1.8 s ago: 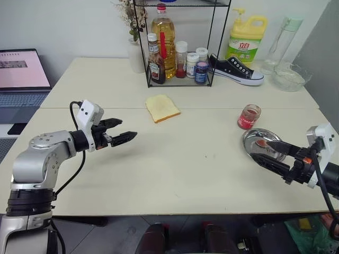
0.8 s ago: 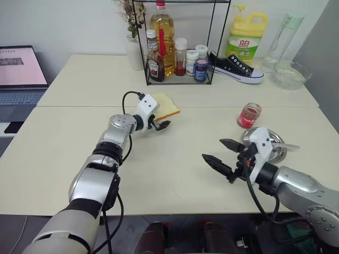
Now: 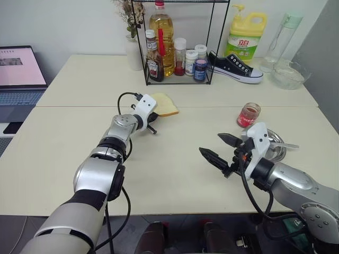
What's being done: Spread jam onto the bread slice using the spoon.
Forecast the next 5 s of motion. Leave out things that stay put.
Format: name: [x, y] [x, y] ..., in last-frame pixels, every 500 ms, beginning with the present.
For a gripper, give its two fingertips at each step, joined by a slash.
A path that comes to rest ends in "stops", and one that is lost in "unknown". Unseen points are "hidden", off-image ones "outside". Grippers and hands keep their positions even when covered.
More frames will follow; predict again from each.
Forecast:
slice of white bread: [162, 105] [167, 123] [174, 146] [177, 156] stops
metal spoon: [274, 144] [274, 144] [274, 144] [274, 144] [274, 144] [274, 144] [274, 144] [274, 144] [274, 138] [277, 111] [269, 100]
left gripper: [156, 112]/[158, 114] [159, 130]/[161, 133] [164, 153]/[165, 157] [166, 163]/[167, 177] [172, 143]/[176, 165] [203, 121]/[209, 145] [221, 116]/[229, 141] [223, 116]/[232, 141] [220, 113]/[228, 137] [208, 103]/[217, 125] [205, 97]/[215, 119]
right gripper: [217, 134]/[199, 148] [219, 143]/[202, 158] [221, 153]/[206, 171] [223, 157]/[208, 175] [257, 153]/[238, 164] [288, 144]/[279, 151] [290, 136]/[291, 147] [287, 134]/[287, 146] [287, 130]/[286, 137] [291, 98]/[290, 105] [278, 85]/[278, 93]

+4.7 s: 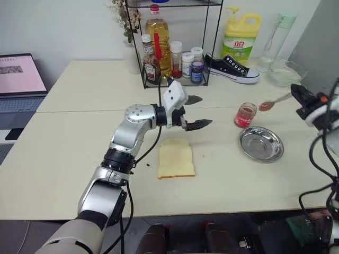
metal spoon: [278, 101] [263, 100] [258, 99] [253, 98] [262, 98] [272, 88] [225, 74] [187, 123] [177, 147] [181, 141] [183, 134]
left gripper: [203, 99]/[213, 121] [206, 95]/[216, 118] [206, 95]/[216, 117] [206, 95]/[216, 117] [206, 95]/[216, 117] [198, 92]/[208, 114] [154, 110]/[165, 131] [142, 153]/[155, 174] [137, 160]/[151, 180] [141, 156]/[154, 177] [144, 153]/[156, 175]
right gripper: [292, 85]/[291, 93] [268, 85]/[269, 93] [260, 85]/[262, 93] [256, 85]/[258, 92] [273, 83]/[274, 89] [288, 76]/[289, 84] [241, 60]/[242, 67] [193, 105]/[196, 111] [174, 131]/[178, 137] [176, 127]/[180, 132] [181, 119]/[184, 124]

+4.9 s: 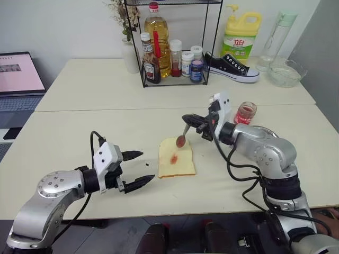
metal spoon: [185, 132] [177, 141] [190, 132] [182, 148] [188, 146] [191, 140] [182, 142] [183, 148] [186, 150] [186, 150] [185, 145]
left gripper: [144, 153]/[155, 175] [147, 154]/[158, 176] [146, 152]/[157, 174] [146, 152]/[157, 174] [147, 152]/[157, 174] [147, 152]/[159, 174] [148, 151]/[159, 173] stops
right gripper: [182, 116]/[186, 122] [175, 127]/[179, 133] [188, 119]/[191, 124] [183, 133]/[186, 138] [190, 131]/[194, 136] [194, 125]/[197, 131] [185, 128]/[189, 133] [188, 135]/[192, 140] [191, 138]/[195, 143] [191, 137]/[195, 142] [189, 131]/[193, 136]

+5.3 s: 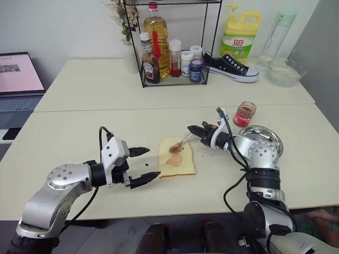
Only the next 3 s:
metal spoon: [183, 141] [191, 138] [199, 132] [254, 128] [269, 138] [273, 142] [277, 145]
left gripper: [150, 150]/[162, 172] [152, 146]/[163, 169] [155, 142]/[165, 165] [203, 121]/[208, 148] [222, 125]/[225, 151] [221, 125]/[224, 150] [215, 120]/[218, 144]
right gripper: [187, 127]/[191, 132] [196, 124]/[200, 129] [206, 117]/[210, 123] [266, 114]/[269, 121] [282, 127]/[283, 133] [288, 131]/[287, 140] [300, 131]/[308, 146]

